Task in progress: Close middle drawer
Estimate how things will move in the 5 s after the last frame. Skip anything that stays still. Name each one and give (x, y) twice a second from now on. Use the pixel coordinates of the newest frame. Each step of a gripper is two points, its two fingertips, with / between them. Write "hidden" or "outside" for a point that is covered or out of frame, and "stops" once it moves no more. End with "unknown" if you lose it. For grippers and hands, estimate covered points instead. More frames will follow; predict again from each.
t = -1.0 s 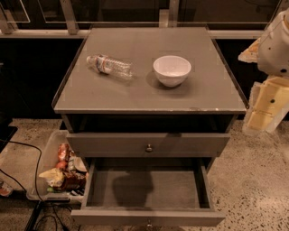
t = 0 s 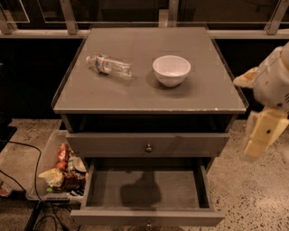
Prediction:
robot gripper: (234, 82)/(246, 158) (226, 120)/(233, 164) (217, 158)/(219, 171) (213, 165)/(214, 173) (200, 183)/(201, 189) (195, 200)/(196, 206) (192, 203)/(193, 208) (188, 206)/(188, 211) (182, 212)/(182, 218) (178, 218)/(179, 224) (177, 222)/(178, 228)

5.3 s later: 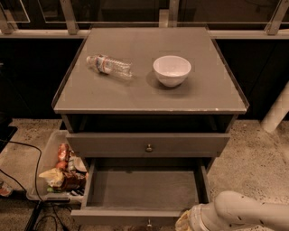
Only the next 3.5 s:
gray drawer with metal knob: (148, 192) (148, 192) (148, 188) (148, 182) (148, 172) (148, 171) (148, 171) (148, 167)
robot gripper: (176, 224)/(177, 229) (176, 225)/(177, 229) (176, 217)/(178, 229) (175, 205)/(177, 227) (172, 192)/(173, 213) (176, 185)/(176, 193) (177, 183)/(177, 187) (179, 174)/(180, 200)

